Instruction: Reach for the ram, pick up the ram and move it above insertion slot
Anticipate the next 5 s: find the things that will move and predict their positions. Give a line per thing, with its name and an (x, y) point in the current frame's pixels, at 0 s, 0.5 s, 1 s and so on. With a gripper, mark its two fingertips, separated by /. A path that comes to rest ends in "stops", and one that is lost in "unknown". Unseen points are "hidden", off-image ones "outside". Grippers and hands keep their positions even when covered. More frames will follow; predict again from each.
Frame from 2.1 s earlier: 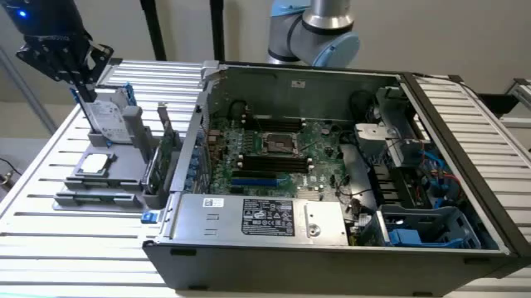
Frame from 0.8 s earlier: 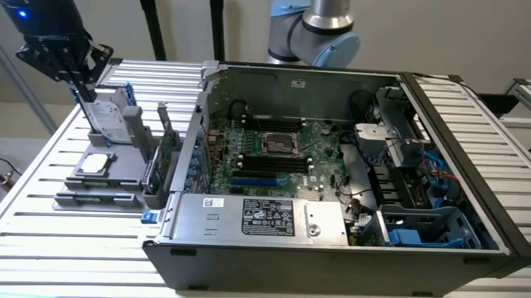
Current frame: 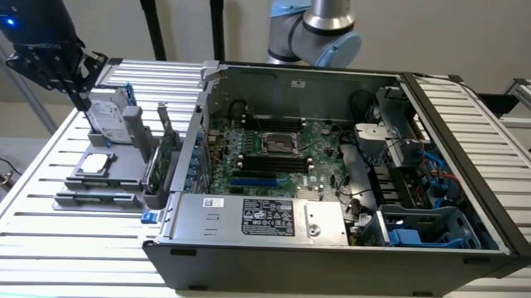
gripper: (87, 107)/(87, 107) (82, 115)/(82, 115) (76, 124)/(75, 124) (74, 126)/(74, 126) (74, 126)/(73, 126) stops

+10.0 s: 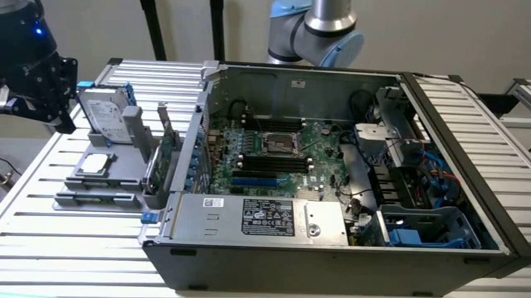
gripper: (69, 132)/(69, 132) (72, 129)/(66, 135) (76, 127)/(64, 142) (79, 132)/(66, 146) (81, 136)/(69, 151) (82, 141)/(71, 156) (83, 146)/(72, 161) (84, 152)/(73, 167) (85, 158)/(75, 173) (86, 162)/(77, 178) (88, 166)/(79, 181)

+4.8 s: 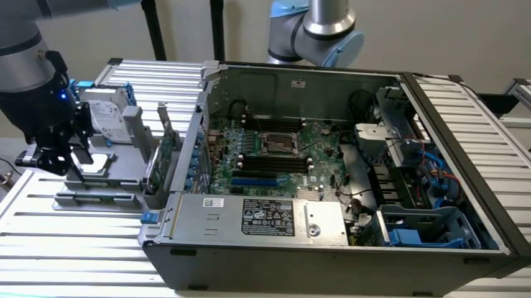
gripper: (88, 165)/(78, 180) (90, 168)/(80, 184) (91, 172)/(83, 187) (93, 176)/(85, 191) (95, 179)/(87, 194) (96, 183)/(89, 198) (98, 186)/(91, 202) (99, 190)/(93, 205) stops

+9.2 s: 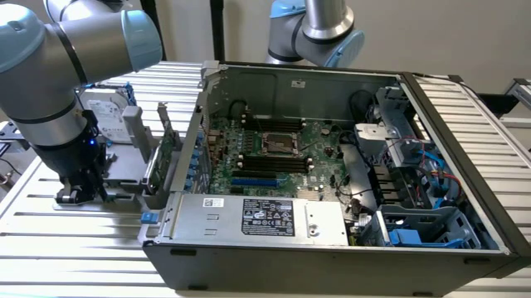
green RAM stick: (96, 199) (96, 198) (95, 197) (95, 196) (94, 194) (92, 190) (88, 184) (85, 178) (83, 170) (82, 161) (82, 152)
gripper: (101, 199)/(101, 201) (101, 199)/(101, 201) (101, 199)/(101, 201) (100, 198)/(100, 199) (99, 195)/(98, 197) (96, 191)/(96, 193) (93, 187)/(93, 189) (90, 180)/(89, 182) (89, 172)/(88, 174) (89, 163)/(88, 165) (91, 154)/(90, 155)

